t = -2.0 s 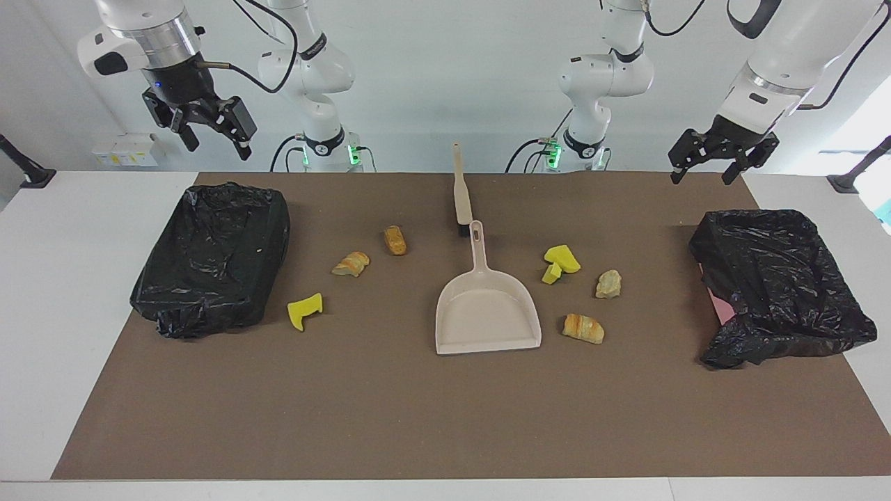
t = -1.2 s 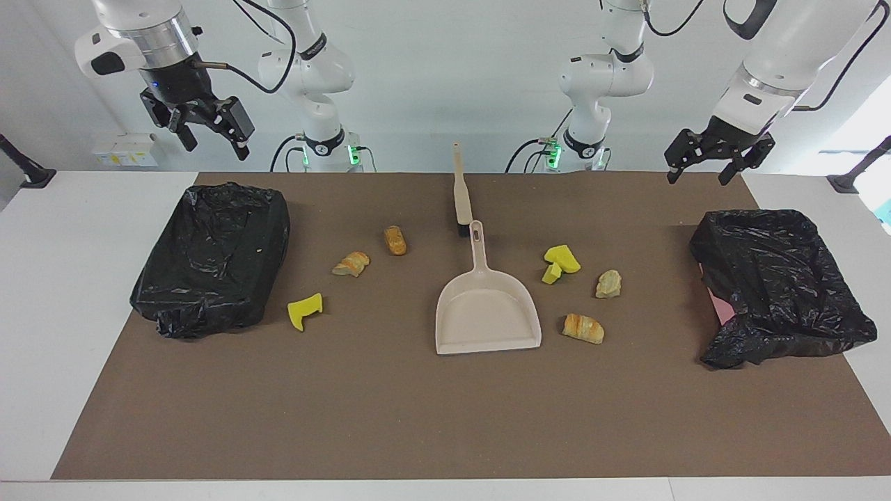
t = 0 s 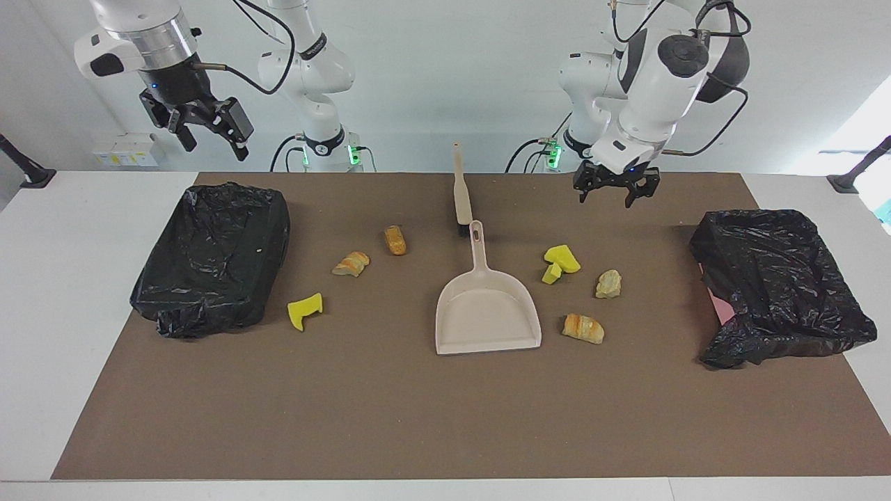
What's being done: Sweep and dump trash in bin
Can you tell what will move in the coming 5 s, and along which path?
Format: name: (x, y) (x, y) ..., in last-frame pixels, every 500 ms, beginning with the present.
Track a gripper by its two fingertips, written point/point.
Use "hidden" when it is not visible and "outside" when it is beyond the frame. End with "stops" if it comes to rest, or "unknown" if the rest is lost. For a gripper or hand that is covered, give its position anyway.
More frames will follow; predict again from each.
beige dustpan: (487, 303) (487, 303) (487, 303) (487, 303) (487, 303) (487, 303) (487, 303) (487, 305) (476, 312) (449, 312) (419, 310)
beige hand brush: (461, 193) (461, 193) (461, 193) (461, 193) hidden hidden hidden hidden (517, 213) (543, 222) (585, 240)
robot's left gripper: (584, 200)/(626, 205) (519, 193)/(557, 196) (470, 183)/(505, 186) (451, 173)/(483, 178) (445, 165)/(476, 169) (452, 169)/(469, 172) (458, 173)/(467, 173) (473, 179)/(482, 179) (500, 186)/(509, 185) (528, 191)/(538, 190) (572, 207)/(582, 206)
robot's right gripper: (194, 148)/(242, 157) (210, 160)/(259, 168) (294, 223)/(342, 226) (389, 265)/(433, 266) (453, 273)/(492, 272) (456, 271)/(493, 270) (456, 264)/(492, 261) (466, 260)/(478, 258) (452, 266)/(464, 263) (399, 273)/(409, 265) (362, 306)/(365, 294)

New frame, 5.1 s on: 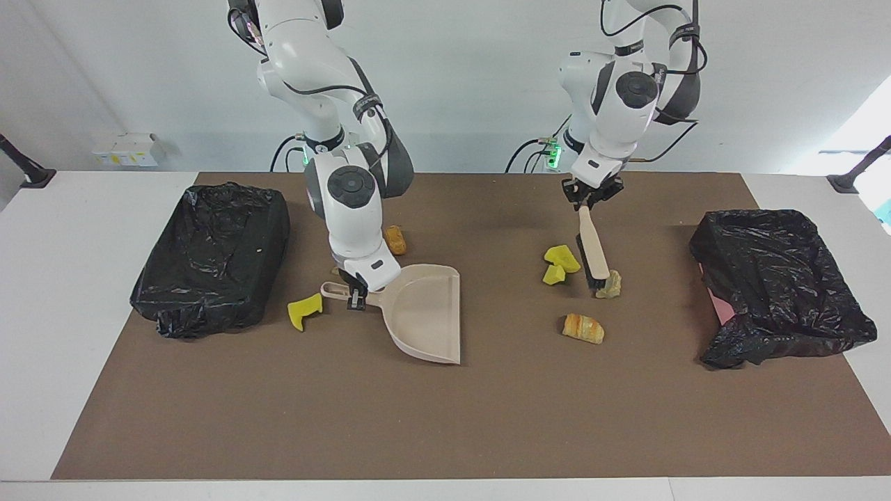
beige hand brush: (590, 242) (636, 271) (616, 259) (578, 248) (545, 258) (508, 271) (468, 278) (492, 284) (569, 297) (616, 309) (565, 304)
long yellow sponge piece: (562, 257) (562, 257) (562, 257) (542, 252) (517, 259) (487, 268) (463, 271) stops
small yellow sponge piece: (554, 276) (554, 276) (554, 276) (544, 273) (508, 278) (472, 286) (434, 284) (426, 284) stops
pale bread chunk: (608, 284) (608, 284) (602, 283) (568, 274) (535, 287) (496, 302) (453, 315) (445, 317) stops
striped croissant piece: (583, 328) (583, 328) (583, 328) (583, 328) (583, 328) (583, 328) (583, 328) (583, 328) (583, 328) (576, 327) (539, 317)
robot's left gripper: (577, 209)/(587, 209) (629, 237)/(639, 237) (601, 229)/(611, 228) (558, 222)/(567, 219) (524, 232)/(532, 229) (487, 249)/(496, 247) (443, 251)/(451, 250) (457, 249)/(466, 248) (549, 262)/(559, 260) (612, 276)/(623, 275) (555, 271)/(565, 272)

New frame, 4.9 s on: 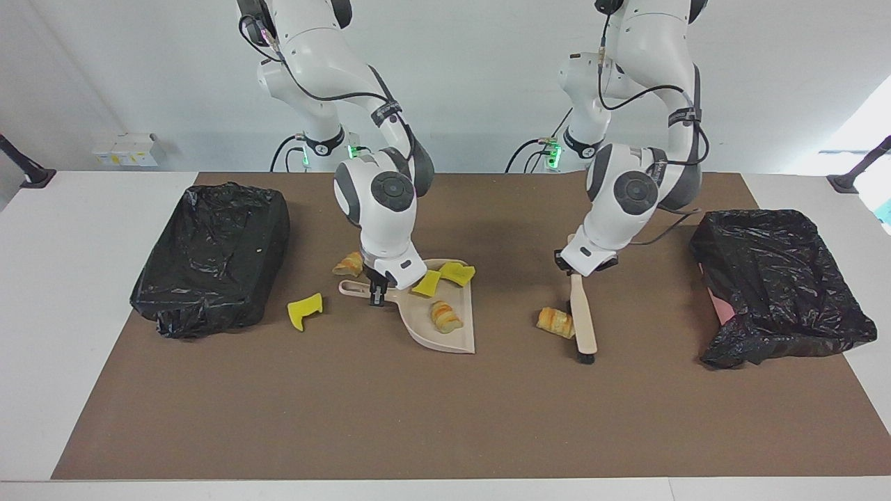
beige dustpan: (430, 303) (430, 303) (430, 303) (425, 314) (366, 295) (270, 250) (199, 222) (171, 214) (154, 212) (146, 205) (176, 216)
beige hand brush: (582, 309) (500, 288) (469, 281) (499, 271) (508, 248) (494, 217) (486, 202) stops
long yellow sponge piece: (457, 273) (455, 273) (433, 276) (428, 286) (374, 266) (283, 222) (216, 197) (198, 195) (197, 199) (206, 218) hidden
small yellow sponge piece: (426, 284) (425, 285) (415, 297) (409, 307) (351, 287) (254, 243) (187, 215) (183, 219) (204, 235) (199, 248) hidden
pale bread chunk: (445, 317) (445, 317) (434, 320) (423, 330) (364, 311) (268, 268) (199, 240) (200, 240) (229, 250) stops
striped croissant piece: (555, 323) (477, 296) (444, 293) (443, 309) (392, 293) (300, 250) (232, 225) (225, 221) (242, 221) stops
robot's left gripper: (570, 273)/(580, 274) (497, 252)/(507, 254) (454, 245)/(463, 247) (501, 242)/(511, 243) (493, 210)/(503, 210) (482, 184)/(491, 183) (471, 181)/(490, 178) (489, 205)/(521, 197) (526, 231)/(563, 228) (605, 235)/(644, 236) (655, 229)/(696, 230)
robot's right gripper: (376, 304)/(377, 293) (376, 304)/(377, 293) (376, 304)/(377, 293) (377, 307)/(380, 296) (313, 299)/(319, 288) (209, 241)/(217, 229) (114, 207)/(123, 197) (97, 182)/(105, 172) (88, 176)/(95, 166) (83, 168)/(89, 157) (98, 168)/(105, 158)

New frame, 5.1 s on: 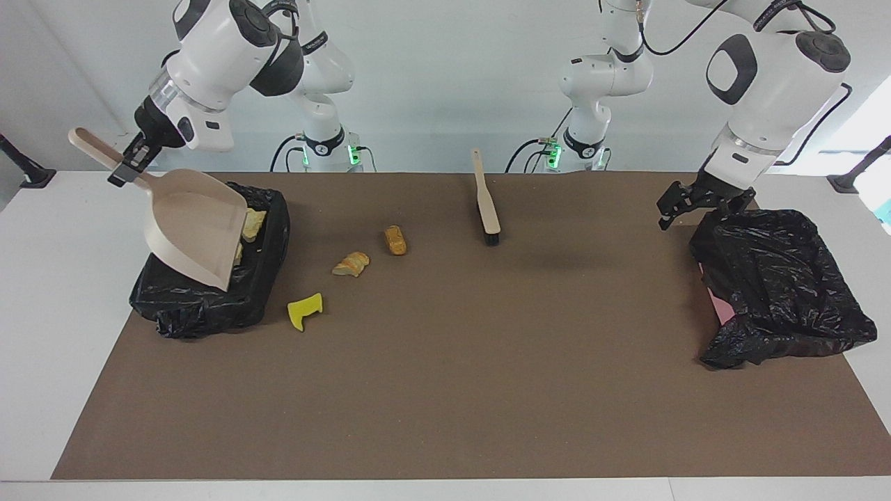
beige dustpan: (188, 221) (252, 267) (331, 308) (427, 333) (488, 359) (518, 363) (515, 352) stops
robot's left gripper: (665, 226)/(708, 226) (677, 200)/(722, 199) (676, 193)/(721, 192) (673, 193)/(718, 192) (669, 193)/(714, 193) (668, 193)/(714, 193) (671, 197)/(717, 198) (649, 218)/(695, 222) (597, 251)/(642, 258) (535, 277)/(577, 279) (485, 287)/(524, 283)
robot's right gripper: (117, 183)/(124, 173) (191, 223)/(204, 215) (296, 252)/(312, 248) (413, 269)/(428, 268) (478, 305)/(492, 304) (503, 311)/(517, 309) (492, 298)/(505, 297) (458, 284)/(491, 282) (431, 194)/(475, 192) (439, 159)/(477, 156) (439, 169)/(473, 163)

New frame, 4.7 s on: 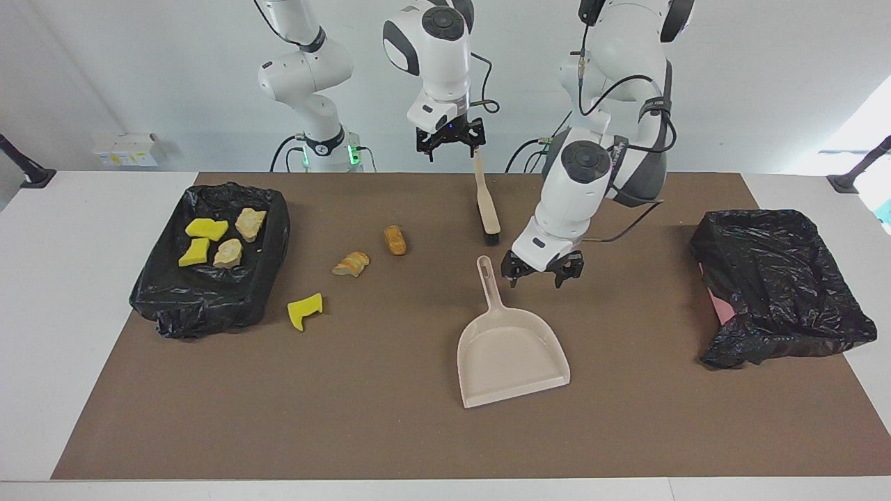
beige dustpan: (510, 349) (510, 349) (512, 350) (536, 367) (575, 368) (616, 355) (604, 307) (553, 272) (513, 262) (479, 255) (470, 245)
beige hand brush: (486, 202) (486, 202) (486, 202) (486, 202) (489, 201) (489, 197) (428, 193) (353, 229) (310, 262) (282, 288) (318, 283)
curved yellow sponge piece: (303, 309) (303, 309) (303, 309) (303, 309) (303, 309) (303, 309) (303, 309) (303, 309) (303, 309) (306, 309) (337, 301)
robot's left gripper: (515, 284)/(556, 284) (473, 287)/(511, 281) (477, 290)/(500, 285) (504, 302)/(517, 300) (573, 312)/(588, 314) (654, 296)/(667, 305) (679, 282)/(685, 294) (615, 254)/(618, 266) (562, 234)/(567, 244) (530, 228)/(534, 237) (519, 216)/(524, 224)
robot's right gripper: (433, 160)/(470, 155) (444, 171)/(477, 165) (461, 178)/(489, 172) (463, 179)/(485, 174) (472, 178)/(484, 175) (477, 173)/(486, 171) (423, 158)/(433, 159) (354, 196)/(364, 198) (306, 230)/(317, 232) (285, 251)/(296, 253) (318, 245)/(329, 246)

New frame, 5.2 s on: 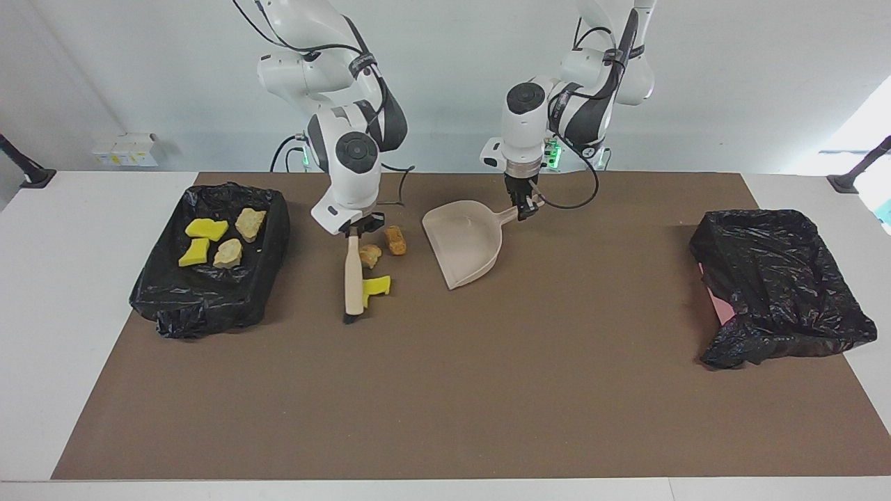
beige dustpan: (468, 241) (468, 241) (468, 241) (462, 231) (455, 225) (448, 230) (450, 247) (468, 261) (521, 262) (581, 259) (645, 252)
beige hand brush: (354, 273) (430, 236) (414, 217) (373, 211) (373, 208) (403, 206) (432, 203) (441, 203) (447, 201) (461, 195) (472, 182)
curved yellow sponge piece: (373, 289) (470, 245) (479, 241) (472, 231) (466, 225) (459, 230) (463, 247) (482, 261) (537, 263) (597, 261) (660, 255)
tapered croissant piece: (366, 256) (387, 241) (388, 239) (388, 239) (394, 241) (420, 249) (445, 264) (462, 276) (515, 280) (574, 277) (639, 270)
small brown bread roll: (395, 239) (409, 225) (411, 224) (411, 224) (414, 222) (426, 222) (452, 228) (469, 239) (522, 238) (581, 233) (642, 227)
robot's left gripper: (517, 211)/(522, 220) (516, 213)/(521, 222) (517, 215)/(522, 223) (516, 209)/(520, 217) (505, 198)/(509, 206) (495, 202)/(499, 210) (498, 225)/(503, 233) (521, 238)/(526, 246) (579, 239)/(585, 250) (650, 239)/(655, 250) (716, 232)/(723, 244)
robot's right gripper: (347, 235)/(357, 236) (415, 203)/(425, 201) (398, 180)/(408, 178) (367, 173)/(377, 174) (366, 170)/(376, 172) (399, 175)/(409, 173) (421, 168)/(431, 166) (428, 171)/(437, 169) (433, 172)/(443, 170) (452, 164)/(461, 162) (466, 157)/(474, 157)

